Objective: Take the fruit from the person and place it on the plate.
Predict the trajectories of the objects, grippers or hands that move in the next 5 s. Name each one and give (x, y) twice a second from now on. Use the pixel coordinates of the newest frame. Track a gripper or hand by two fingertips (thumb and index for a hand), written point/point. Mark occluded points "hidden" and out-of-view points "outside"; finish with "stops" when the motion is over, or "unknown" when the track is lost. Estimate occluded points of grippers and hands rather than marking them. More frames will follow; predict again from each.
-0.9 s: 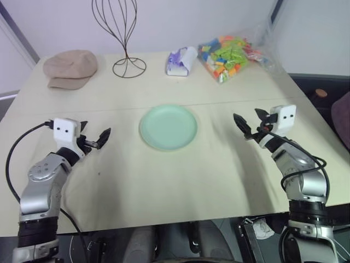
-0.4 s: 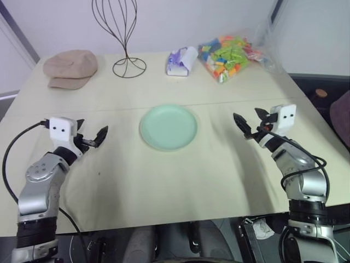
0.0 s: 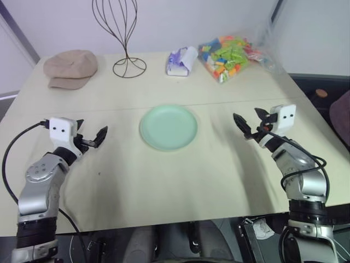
orange fruit: hidden hidden (321, 73) (143, 72) (131, 73) (123, 75) (124, 78) (124, 77) (142, 97) (172, 122) (183, 130)
left gripper: (84, 119)/(107, 126) (84, 119)/(107, 126) (84, 120)/(107, 126) (83, 119)/(107, 126) (96, 102)/(116, 108) (110, 89)/(126, 92) (118, 81)/(135, 79) (117, 79)/(133, 77) (135, 95)/(149, 99) (151, 104)/(165, 114) (142, 98)/(157, 108)
right gripper: (233, 113)/(254, 108) (233, 114)/(254, 109) (233, 114)/(254, 109) (233, 115)/(254, 109) (229, 114)/(249, 108) (227, 115)/(247, 109) (228, 116)/(248, 109) (228, 118)/(248, 111) (226, 122)/(246, 116) (227, 124)/(247, 120) (229, 124)/(250, 120)
human hand: outside outside (312, 85)/(302, 75) (155, 82)/(126, 61) (143, 83)/(113, 62) (135, 86)/(106, 66) (138, 88)/(108, 68) (147, 86)/(115, 56) (252, 90)/(245, 79) (326, 96)/(336, 99) (328, 96)/(337, 98)

